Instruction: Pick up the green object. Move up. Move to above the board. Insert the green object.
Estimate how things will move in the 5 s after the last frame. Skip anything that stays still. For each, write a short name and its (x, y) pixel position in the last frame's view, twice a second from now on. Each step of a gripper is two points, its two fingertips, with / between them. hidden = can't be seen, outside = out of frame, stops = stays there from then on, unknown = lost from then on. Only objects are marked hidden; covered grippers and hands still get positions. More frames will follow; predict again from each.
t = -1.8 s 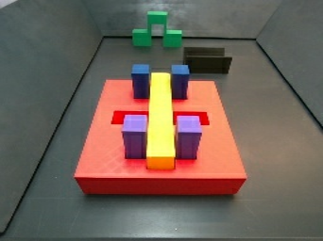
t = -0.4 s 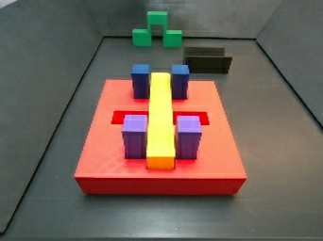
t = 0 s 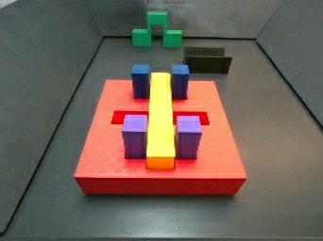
green arch-shaped block: (157, 30) (157, 30) (157, 30) (157, 30) (157, 30) (157, 30) (153, 30) (151, 29) (149, 28) (149, 22) (149, 7)
gripper: (174, 0)/(147, 1) (179, 4)/(152, 4) (176, 8)/(149, 8) (173, 14)/(147, 13) (170, 20)/(144, 18) (168, 24)/(142, 21) (158, 25)/(147, 24) (156, 25)/(145, 24) (155, 25)/(144, 23) (156, 23)/(144, 22) outside

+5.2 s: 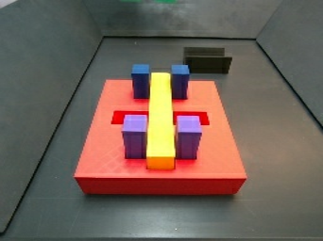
green arch-shaped block: (148, 1) hidden hidden hidden hidden hidden (173, 12) (186, 38) (184, 61) (175, 71) (170, 75)
gripper: outside outside outside outside outside outside outside (199, 31)/(170, 31) (199, 53)/(171, 54) (189, 64)/(163, 65) (182, 71)/(157, 72)

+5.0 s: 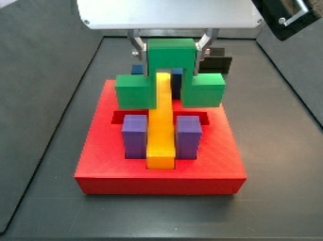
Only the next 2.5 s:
green arch-shaped block: (170, 75) (161, 75) (158, 80) (163, 82) (162, 88) (161, 94)
gripper: (182, 71)/(157, 72) (173, 72)/(148, 72) (171, 76)/(146, 77) (177, 76)/(152, 77) (175, 85)/(150, 85) (172, 92)/(148, 92)

